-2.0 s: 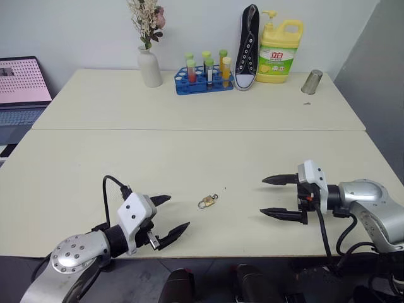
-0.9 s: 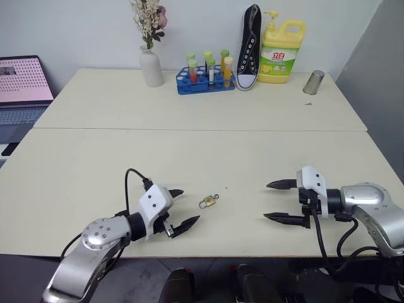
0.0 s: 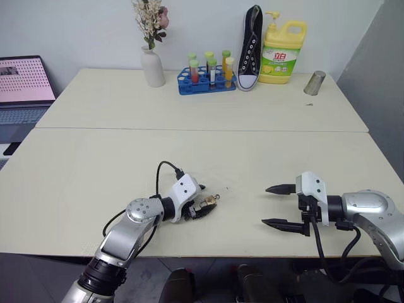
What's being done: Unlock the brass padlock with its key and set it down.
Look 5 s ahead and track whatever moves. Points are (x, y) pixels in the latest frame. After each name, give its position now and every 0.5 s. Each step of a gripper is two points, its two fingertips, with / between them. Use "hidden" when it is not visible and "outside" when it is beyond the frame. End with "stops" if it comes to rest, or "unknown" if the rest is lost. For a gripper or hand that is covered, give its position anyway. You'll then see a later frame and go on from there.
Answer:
brass padlock: (208, 201) (209, 201) (225, 182) (230, 179) (229, 179) (228, 180) (228, 183) (227, 185) (227, 187) (227, 189) (230, 185)
small metal key: (217, 197) (218, 198) (236, 182) (241, 180) (240, 180) (239, 181) (239, 184) (239, 186) (238, 188) (237, 190) (240, 186)
left gripper: (206, 187)/(217, 204) (211, 195)/(217, 203) (232, 176)/(231, 185) (238, 173)/(236, 183) (237, 173)/(235, 183) (235, 174)/(233, 183) (235, 178)/(233, 186) (235, 180)/(233, 187) (235, 182)/(232, 190) (234, 184)/(232, 192) (237, 180)/(234, 189)
right gripper: (265, 190)/(261, 220) (263, 186)/(258, 215) (255, 171)/(247, 196) (245, 173)/(239, 189) (240, 176)/(238, 184) (236, 179)/(236, 182) (236, 184)/(237, 186) (235, 185)/(236, 187) (235, 187)/(235, 189) (243, 189)/(243, 199) (237, 177)/(234, 193)

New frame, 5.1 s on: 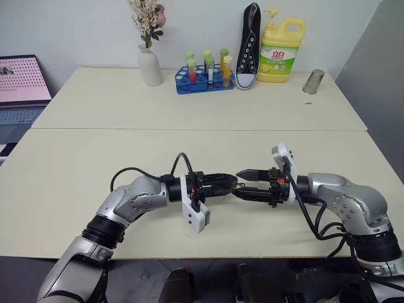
brass padlock: (230, 184) (230, 184) (232, 181) (232, 177) (235, 169) (232, 170) (232, 172) stops
left gripper: (237, 179)/(235, 187) (237, 178)/(235, 187) (236, 175)/(235, 195) (235, 172)/(234, 205) (213, 150)/(216, 157) (226, 160)/(225, 163) (227, 169)/(227, 172) (232, 182)/(232, 184) (230, 175)/(230, 177) (230, 171)/(230, 173) (222, 172)/(222, 178)
right gripper: (235, 174)/(231, 191) (232, 175)/(230, 188) (231, 177)/(230, 183) (231, 175)/(230, 179) (235, 167)/(234, 172) (233, 168)/(232, 174) (234, 170)/(232, 175) stops

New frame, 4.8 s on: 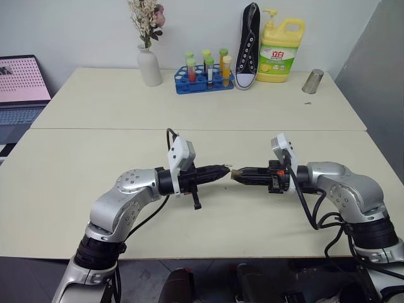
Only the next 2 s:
brass padlock: (234, 172) (236, 173) (236, 178) (236, 183) (235, 187)
left gripper: (230, 169)/(229, 171) (211, 177)/(212, 189) (204, 177)/(206, 200) (199, 181)/(203, 209) (195, 185)/(199, 217)
right gripper: (233, 171)/(232, 177) (237, 172)/(235, 178) (242, 174)/(240, 185) (249, 174)/(247, 192) (257, 174)/(254, 200)

